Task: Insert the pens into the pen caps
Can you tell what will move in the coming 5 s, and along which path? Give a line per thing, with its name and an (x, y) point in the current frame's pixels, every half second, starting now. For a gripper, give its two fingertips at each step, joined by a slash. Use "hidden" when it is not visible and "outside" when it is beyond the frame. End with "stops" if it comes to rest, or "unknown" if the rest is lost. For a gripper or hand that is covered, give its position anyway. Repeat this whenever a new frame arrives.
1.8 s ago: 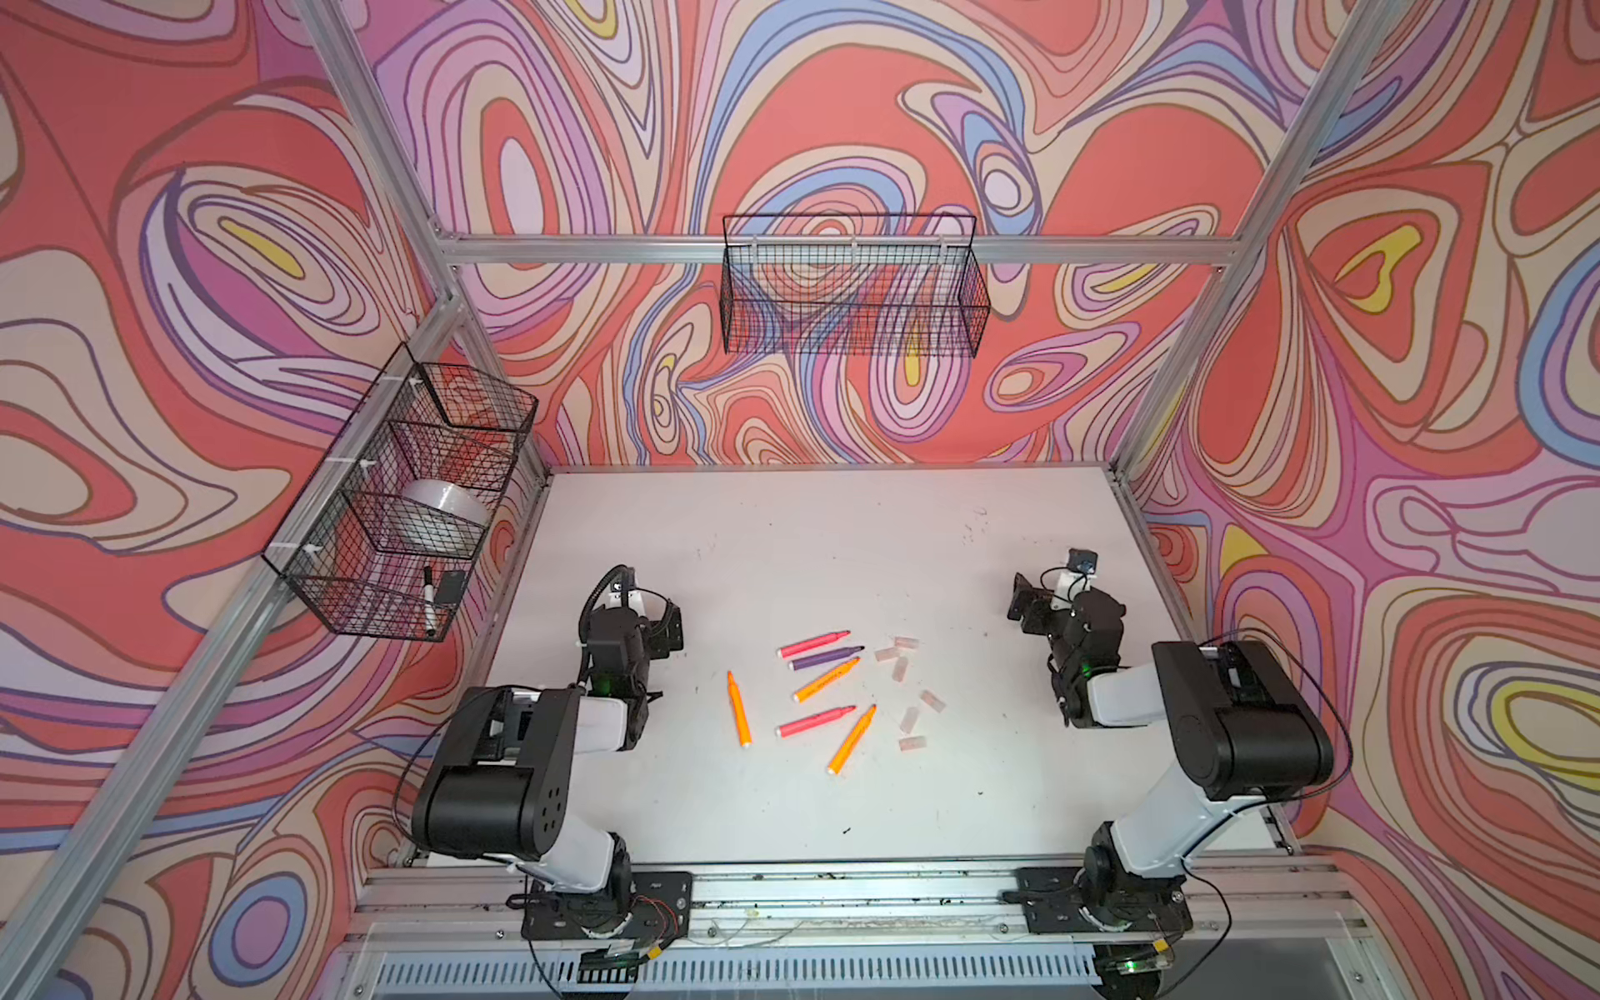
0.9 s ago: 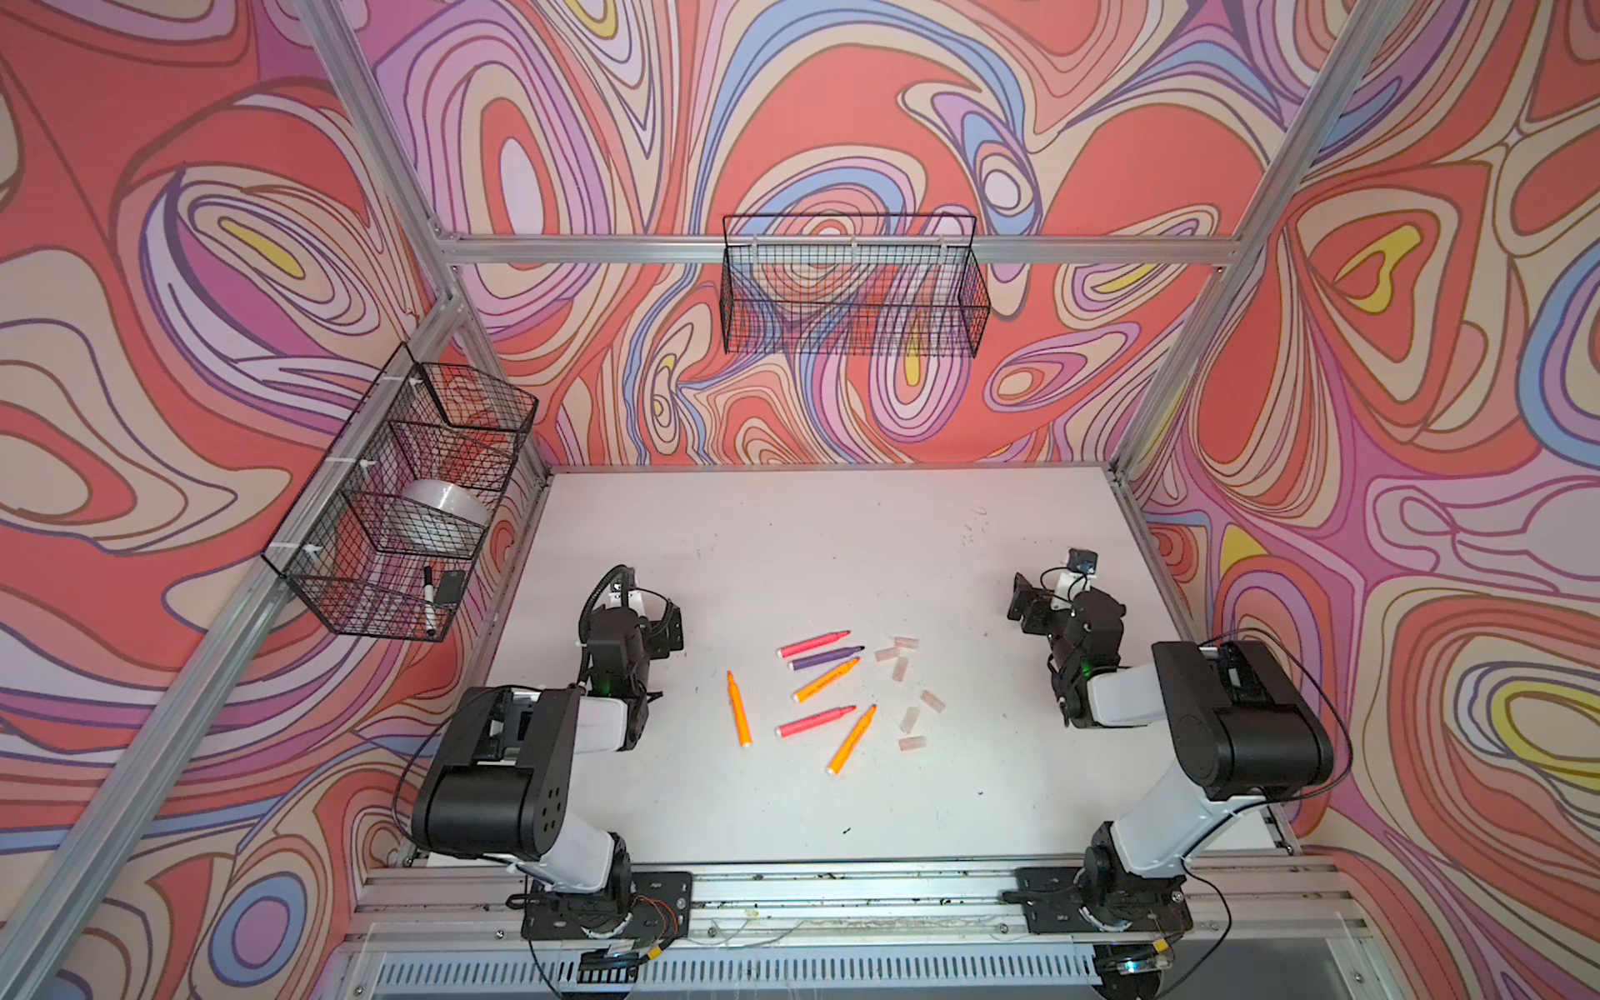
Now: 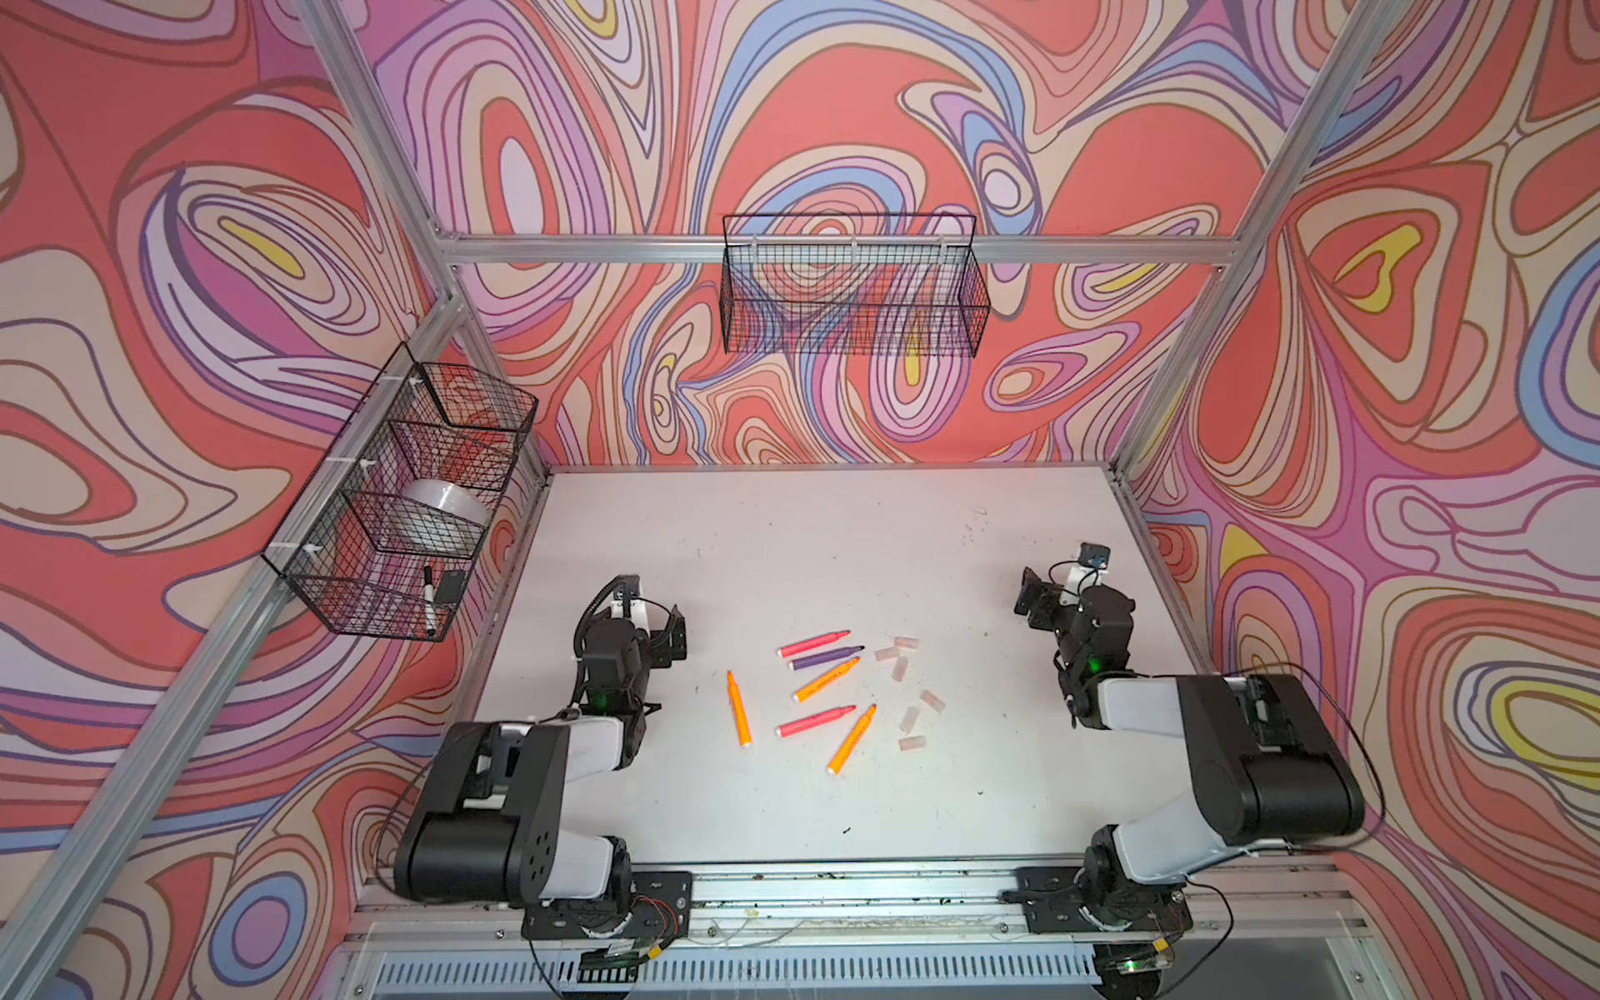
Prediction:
orange pen: (852, 737) (852, 737) (852, 737) (852, 737) (852, 737) (852, 737) hidden hidden hidden (841, 653) (834, 659)
robot's left gripper: (614, 609)/(674, 608) (633, 572)/(690, 569) (681, 613)/(719, 609) (797, 727)/(827, 742) (838, 737)/(863, 751) (838, 732)/(862, 746) (841, 741)/(860, 753) (849, 742)/(854, 745) (844, 722)/(849, 725) (835, 666)/(840, 669) (830, 674)/(836, 676)
robot's right gripper: (1026, 571)/(1083, 580) (1037, 523)/(1088, 548) (1031, 556)/(1075, 584) (1021, 597)/(1064, 626) (1046, 598)/(1092, 630) (1042, 596)/(1088, 627) (1042, 596)/(1088, 627) (1044, 593)/(1089, 624) (1031, 592)/(1073, 618) (906, 632)/(931, 634) (818, 646)/(831, 644)

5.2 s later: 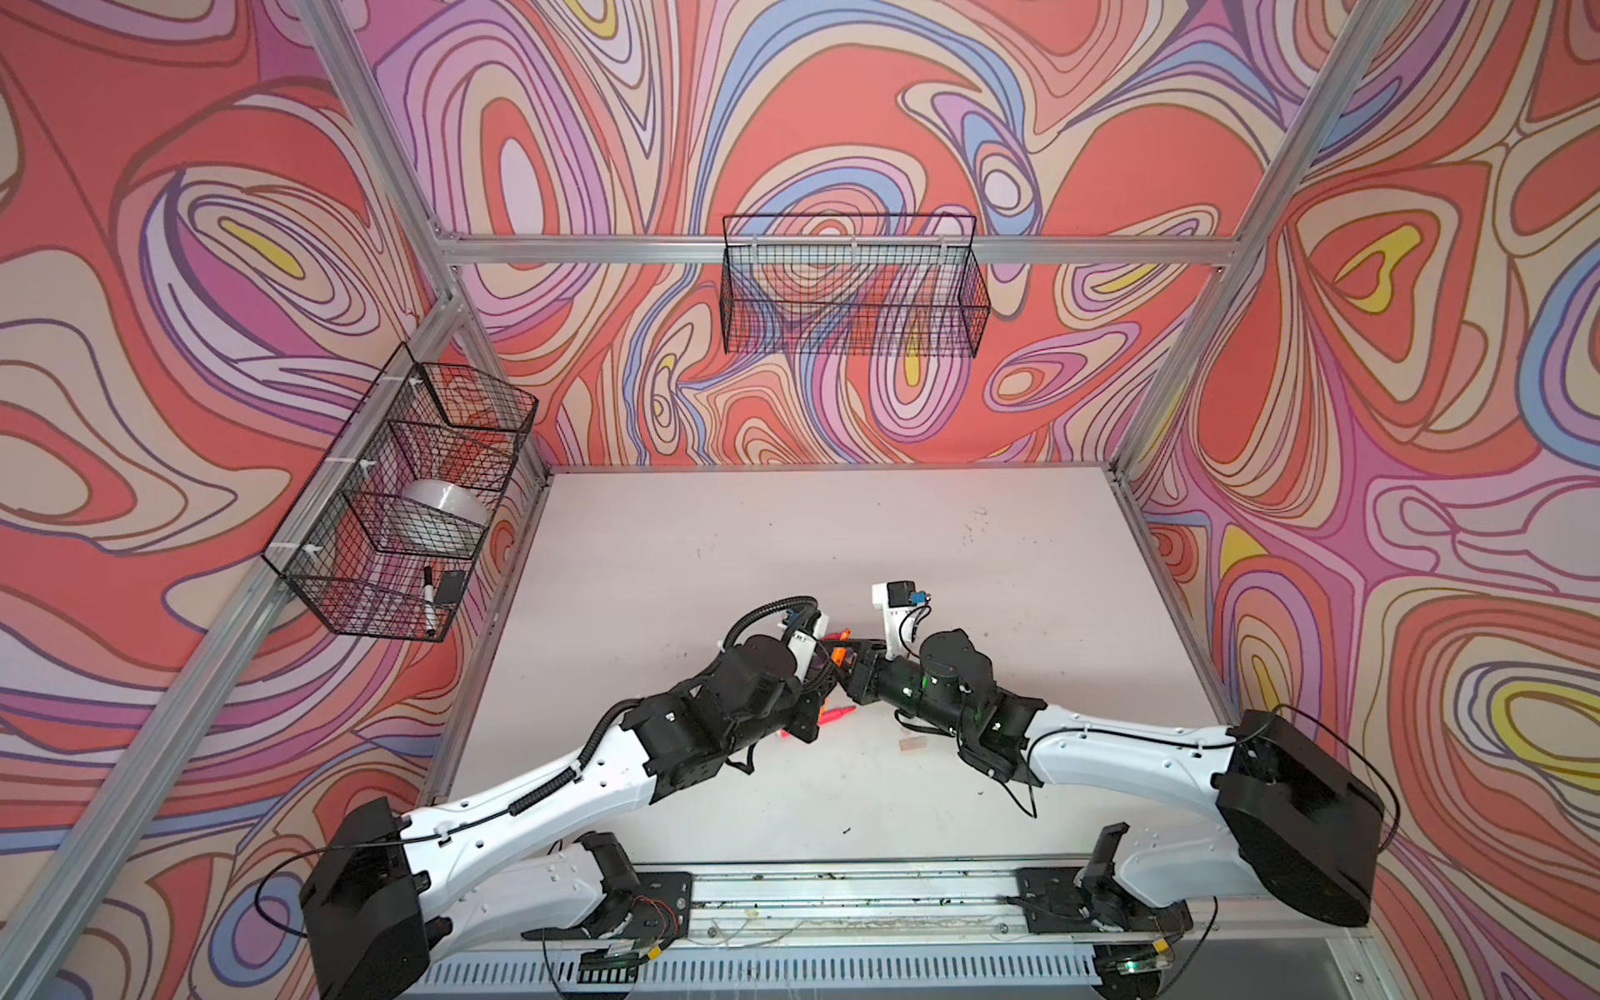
orange pen: (832, 662) (828, 662) (822, 663) (802, 669) stops
robot's left gripper: (828, 676)/(833, 679) (821, 675)/(835, 682) (822, 677)/(831, 681) (806, 669)/(814, 673) (784, 681)/(791, 683) (819, 698)/(825, 702) (812, 684)/(818, 687) stops
robot's right gripper: (816, 644)/(821, 644) (810, 644)/(813, 643) (802, 641)/(806, 641) (794, 649)/(814, 648) (886, 658)/(921, 662) (924, 711)/(957, 717) (895, 731)/(941, 738) (901, 747)/(944, 750) (928, 749)/(957, 753) (917, 737)/(945, 742) (912, 736)/(941, 741)

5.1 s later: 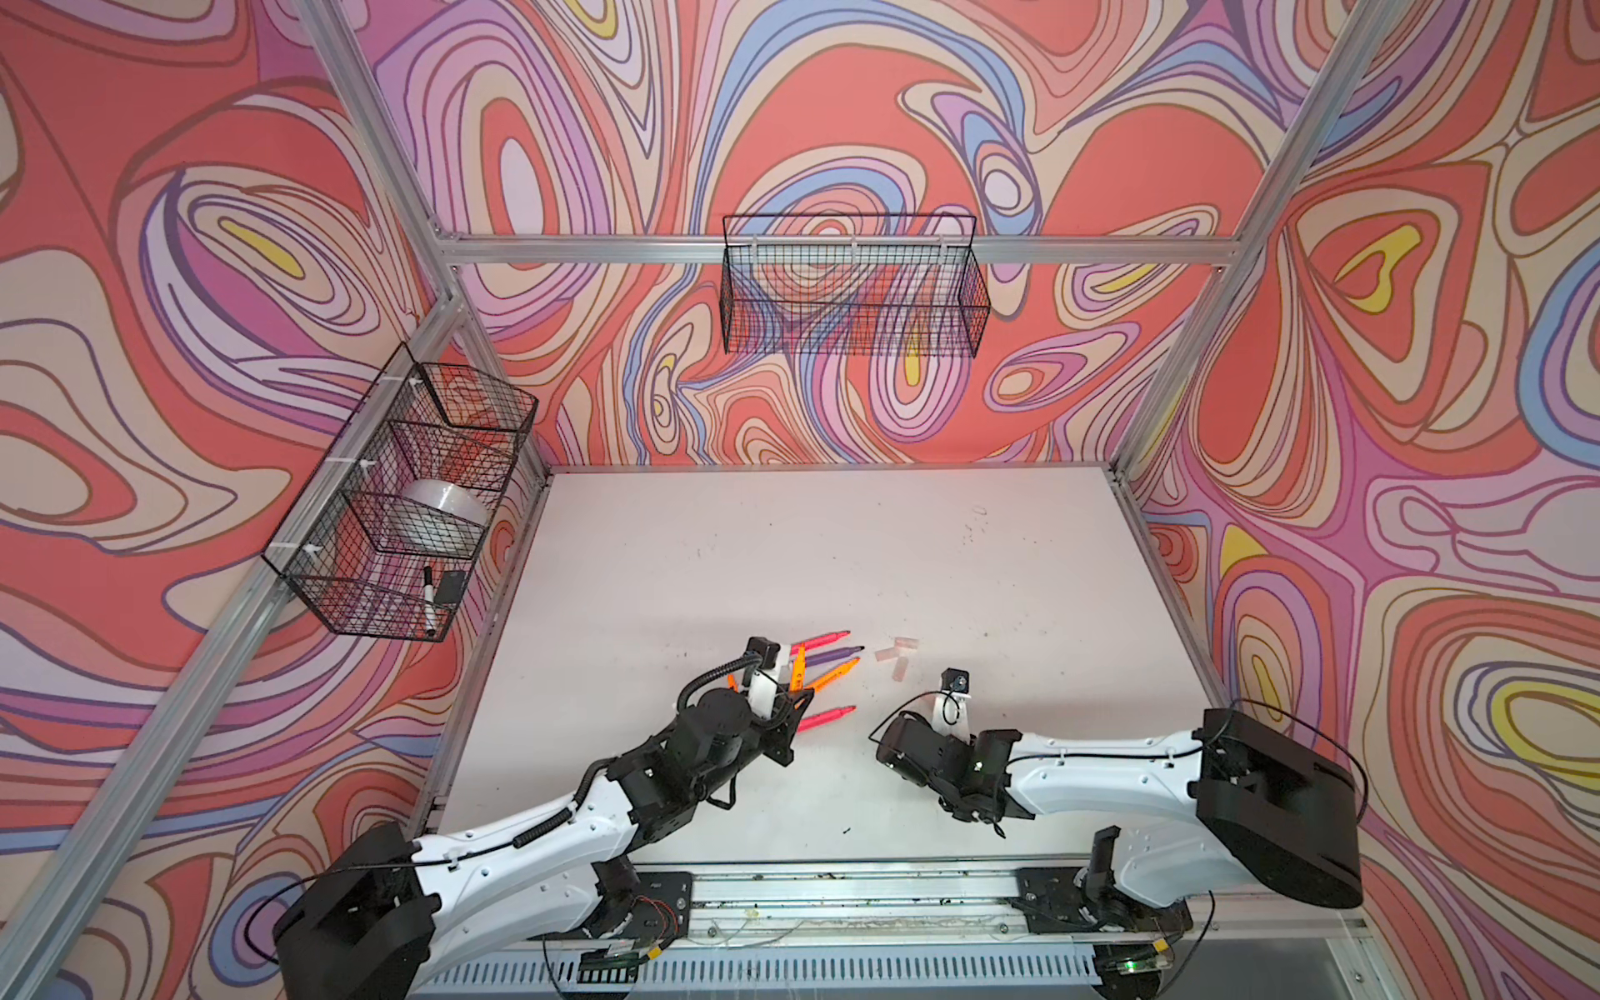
orange pen: (795, 680) (794, 680) (785, 681) (770, 676) (766, 668) (764, 661) (769, 661) (807, 687) (822, 684) stops
robot's left gripper: (804, 688)/(810, 691) (801, 689)/(808, 692) (792, 692)/(799, 695) (775, 685)/(782, 687) (776, 686)/(783, 689) (771, 677)/(778, 679) (777, 671)/(784, 675) (822, 705)/(828, 708) (836, 703)/(842, 707) stops
robot's right gripper: (912, 736)/(941, 741) (903, 727)/(925, 731) (910, 730)/(922, 731) (909, 732)/(918, 732) (915, 732)/(922, 732) (896, 670)/(902, 670) (851, 567)/(856, 567) (860, 600)/(864, 599) (835, 610)/(838, 610) (821, 616)/(823, 616) (818, 619)/(821, 618)

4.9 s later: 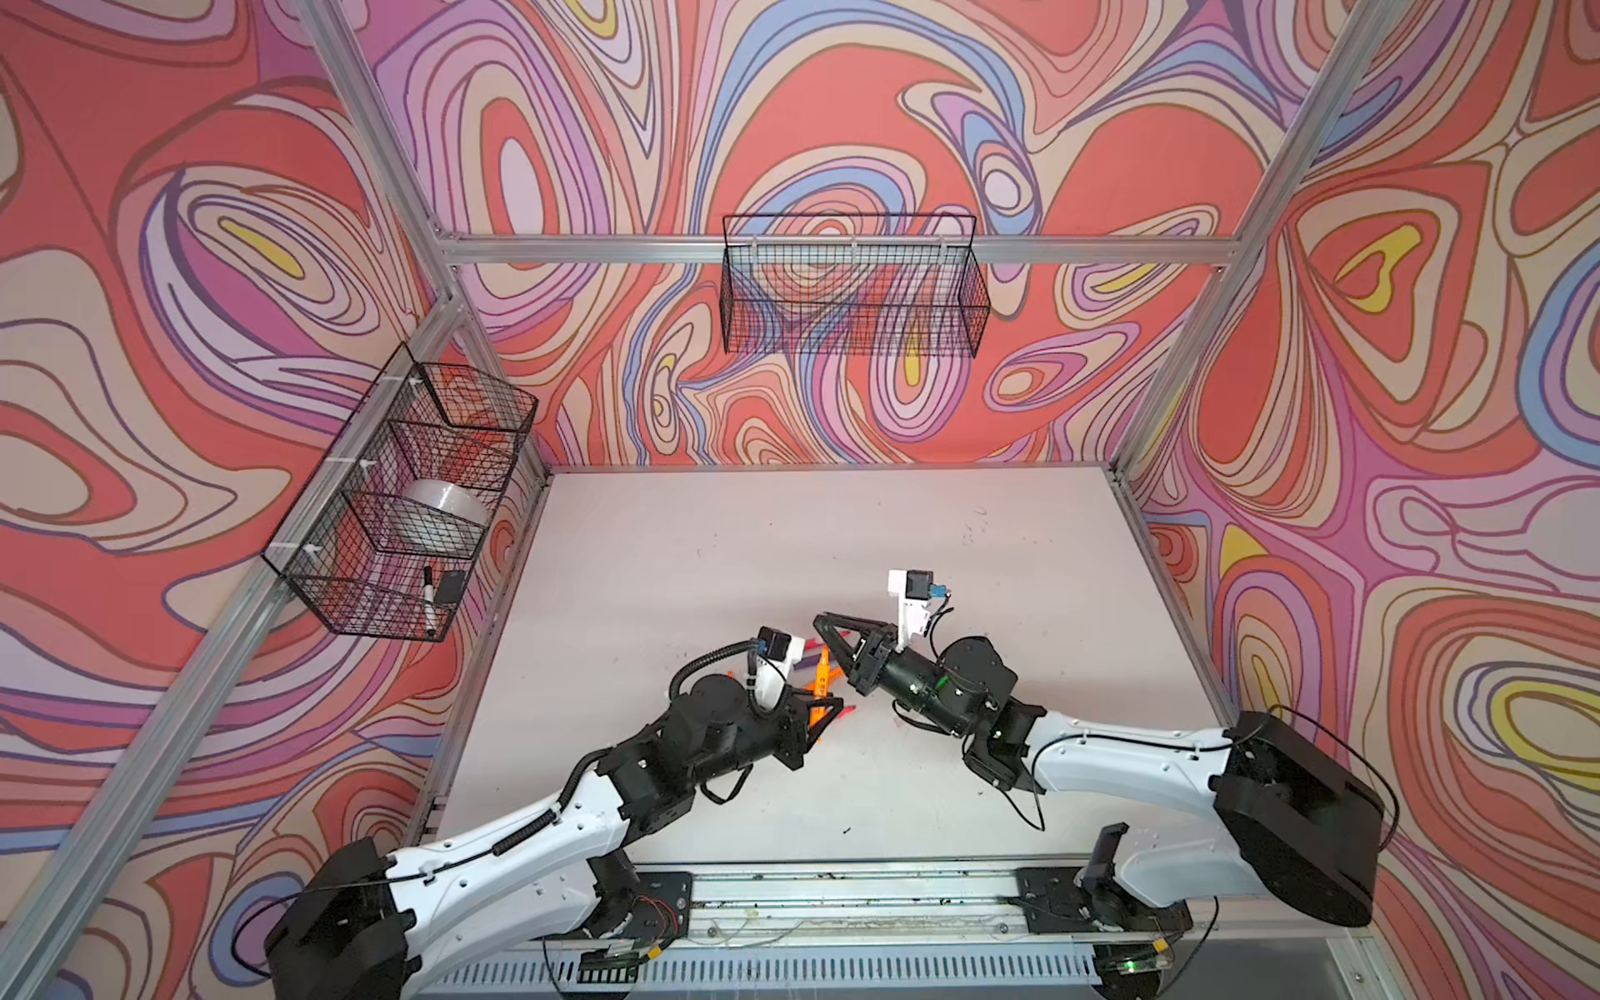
orange pen: (820, 682) (817, 677) (809, 678) (805, 682) (798, 683) (802, 697) stops
robot's left gripper: (834, 699)/(840, 702) (831, 695)/(837, 698) (822, 689)/(828, 692) (818, 693)/(824, 696) (809, 686)/(815, 690) (807, 705)/(812, 710) (811, 711)/(816, 717) (812, 712)/(817, 718) (803, 698)/(809, 703) (792, 698)/(798, 703) (803, 714)/(807, 719)
robot's right gripper: (817, 619)/(820, 618) (816, 622)/(819, 621) (807, 629)/(809, 627) (804, 639)/(808, 637) (807, 661)/(829, 648) (819, 655)/(841, 644) (801, 652)/(817, 645) (802, 652)/(807, 650) stops

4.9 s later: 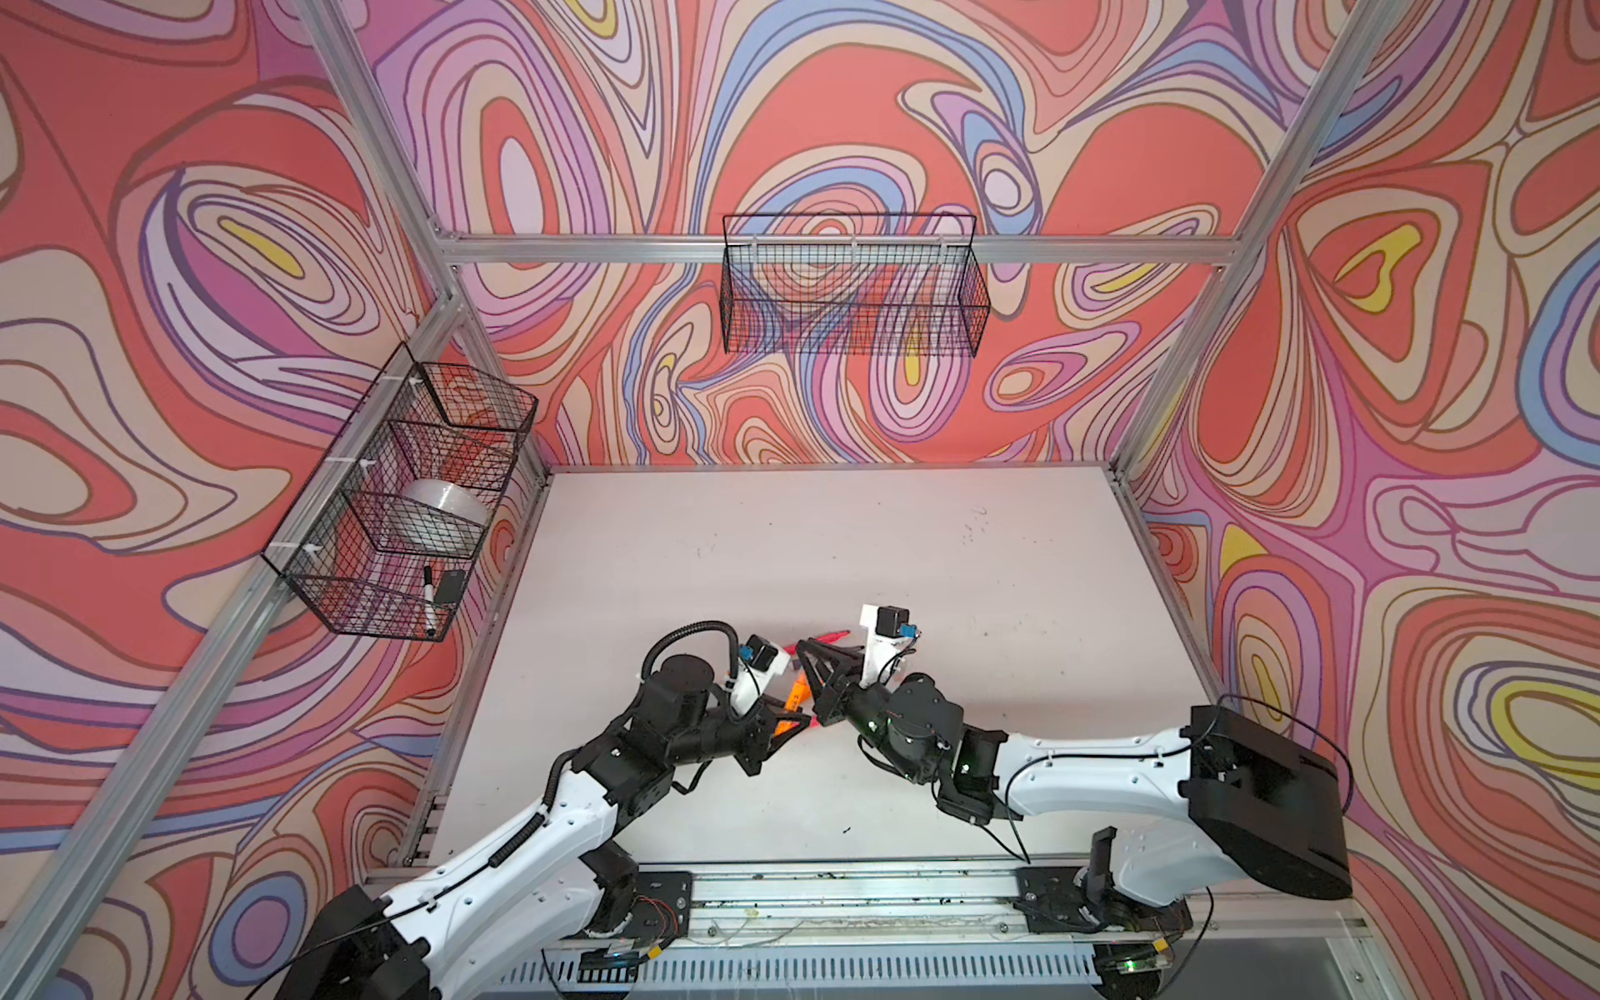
orange pen: (792, 702) (797, 702) (763, 655) hidden hidden hidden hidden hidden hidden (688, 640) (688, 640)
translucent pink pen cap: hidden hidden (755, 612) hidden hidden hidden hidden hidden hidden (677, 618) (677, 618)
robot's left gripper: (800, 710)/(805, 715) (806, 717)/(810, 722) (773, 655)/(778, 659) (720, 654)/(727, 654) (691, 659)/(698, 657) (693, 655)/(699, 652) (692, 654)/(700, 650) (691, 653)/(711, 644) (680, 637)/(713, 626) (707, 727)/(740, 720) (721, 715)/(745, 709)
robot's right gripper: (798, 650)/(802, 649) (803, 656)/(806, 654) (775, 697)/(805, 680) (868, 590)/(914, 585) (1013, 586)/(1064, 603) stops

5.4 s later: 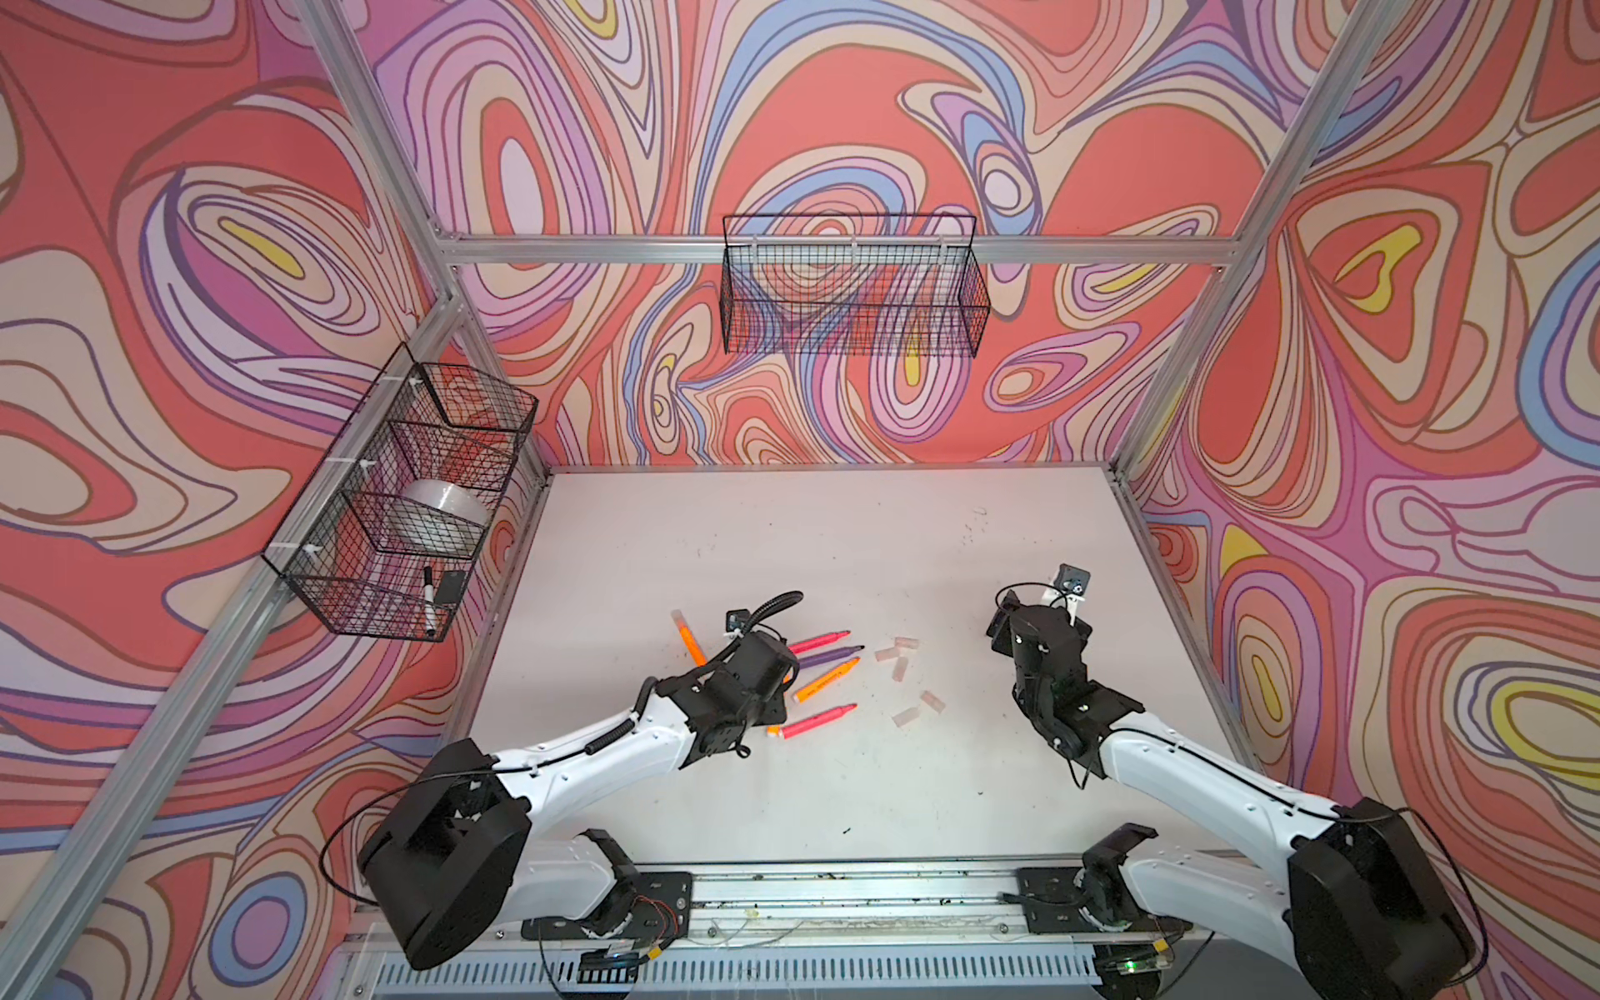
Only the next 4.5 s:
orange pen: (760, 705) hidden hidden hidden hidden (810, 652) (818, 666) stops
robot's left gripper: (747, 690)/(774, 688) (757, 701)/(784, 702) (764, 699)/(790, 701) (771, 697)/(785, 698) (775, 695)/(782, 696) (797, 654)/(804, 655) (820, 672)/(826, 675) stops
robot's right gripper: (1010, 593)/(1058, 609) (1009, 593)/(1057, 609) (1009, 593)/(1056, 609) (1009, 593)/(1057, 609) (1011, 594)/(1059, 610) (962, 594)/(996, 606) (840, 631)/(861, 633) (822, 645)/(839, 646) (814, 641)/(818, 642) (803, 642)/(807, 643)

